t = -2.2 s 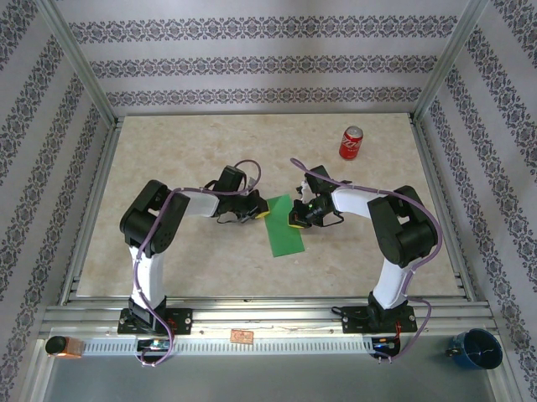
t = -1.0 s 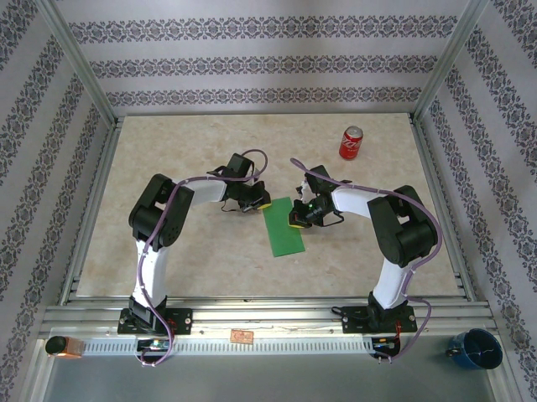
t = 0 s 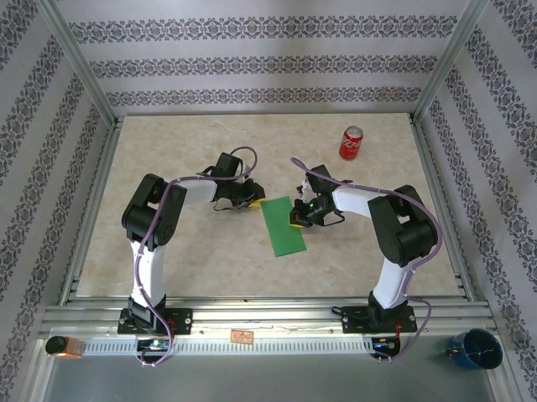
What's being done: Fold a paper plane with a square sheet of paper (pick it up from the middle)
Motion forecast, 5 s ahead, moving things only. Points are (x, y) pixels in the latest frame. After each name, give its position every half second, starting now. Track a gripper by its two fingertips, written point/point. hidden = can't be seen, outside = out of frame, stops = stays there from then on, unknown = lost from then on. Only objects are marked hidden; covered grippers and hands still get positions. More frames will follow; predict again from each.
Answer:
robot's left gripper: (261, 200)/(264, 198) (261, 201)/(261, 201) (265, 197)/(266, 197) (267, 203)/(267, 203) (266, 201)/(267, 200) (274, 223)/(275, 223) (273, 227)/(274, 226) (279, 239)/(280, 238) (279, 238)/(281, 237) (282, 254)/(283, 254) (279, 246)/(281, 245)

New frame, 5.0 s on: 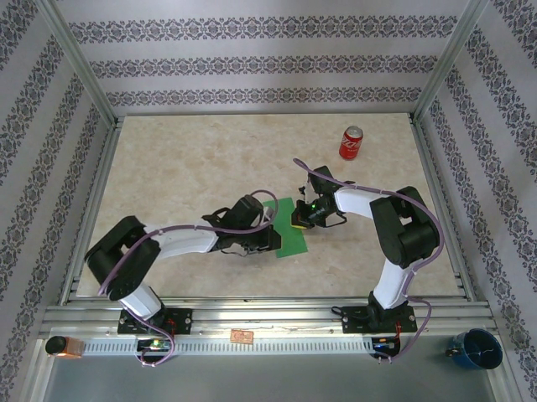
robot's left gripper: (279, 246)/(281, 246) (274, 204)/(276, 203) (278, 204)/(280, 203) (273, 209)/(275, 208) (274, 208)/(275, 208) (274, 208)/(275, 207) (276, 208)/(277, 207) (281, 206)/(282, 205) (281, 201)/(286, 200) (277, 205)/(286, 206) (287, 235)/(299, 246)
robot's right gripper: (293, 224)/(293, 225) (302, 211)/(306, 212) (304, 232)/(308, 235) (302, 237)/(307, 241) (302, 242)/(310, 248) (301, 244)/(309, 250) (298, 241)/(306, 247) (296, 228)/(303, 234) (295, 227)/(300, 231) (294, 219)/(299, 224) (294, 220)/(298, 224)

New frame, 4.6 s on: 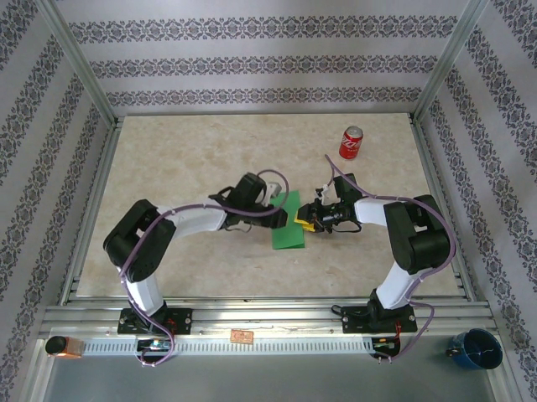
robot's left gripper: (277, 218)/(286, 220) (291, 234)/(304, 248) (290, 232)/(301, 251) (294, 230)/(301, 243) (296, 236)/(297, 237) (293, 230)/(293, 230) (291, 227)/(291, 227) (287, 229)/(287, 229) (288, 228)/(289, 228) (289, 230)/(289, 230) (281, 225)/(281, 225)
robot's right gripper: (294, 220)/(298, 224) (294, 220)/(298, 224) (294, 218)/(298, 223) (294, 218)/(298, 223) (294, 218)/(298, 223) (308, 210)/(314, 214) (311, 216)/(316, 219) (300, 235)/(300, 235) (295, 240)/(295, 240) (296, 244)/(297, 244) (299, 242)/(300, 242)

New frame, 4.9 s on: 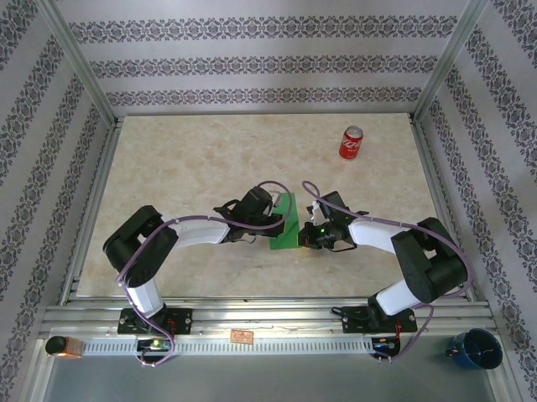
green folded paper: (284, 221) (285, 220) (286, 220) (292, 220) stops
robot's right gripper: (299, 242)/(299, 242) (300, 242)/(300, 242) (293, 237)/(293, 237) (299, 240)/(299, 241) (302, 241)/(303, 241) (297, 237)/(298, 237) (299, 240)/(300, 240) (293, 242)/(294, 242) (297, 241)/(298, 241) (306, 239)/(307, 239) (308, 230)/(309, 231)

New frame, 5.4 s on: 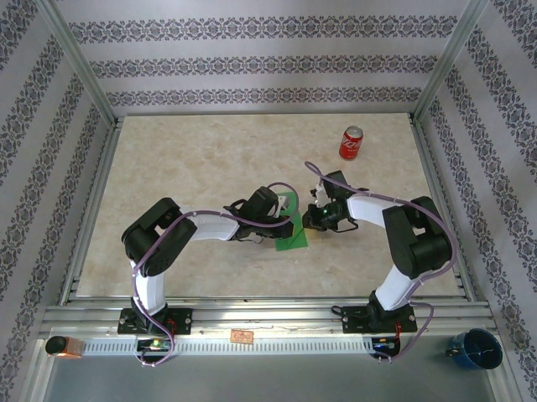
robot's left gripper: (292, 231)/(293, 231) (292, 230)/(292, 230) (292, 230)/(292, 230) (291, 230)/(292, 230) (290, 225)/(290, 225) (286, 224)/(287, 224) (283, 225)/(283, 225) (281, 227)/(281, 227) (278, 226)/(279, 226) stops

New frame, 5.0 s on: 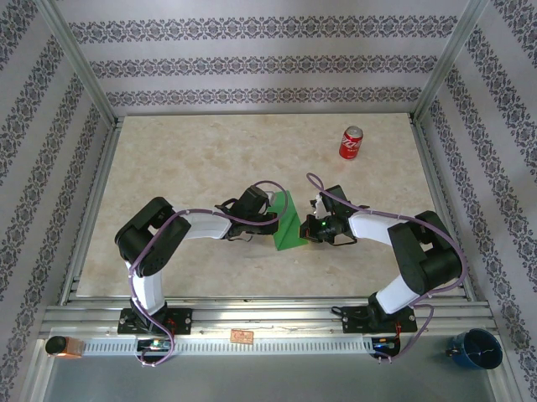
robot's right gripper: (300, 235)/(301, 236) (300, 236)/(301, 236) (300, 235)/(301, 235) (300, 235)/(301, 236) (300, 235)/(301, 236) (300, 236)/(301, 236) (301, 235)/(302, 235) (285, 221)/(286, 221) (282, 222)/(283, 222) (286, 226)/(287, 227) (291, 221)/(291, 221)

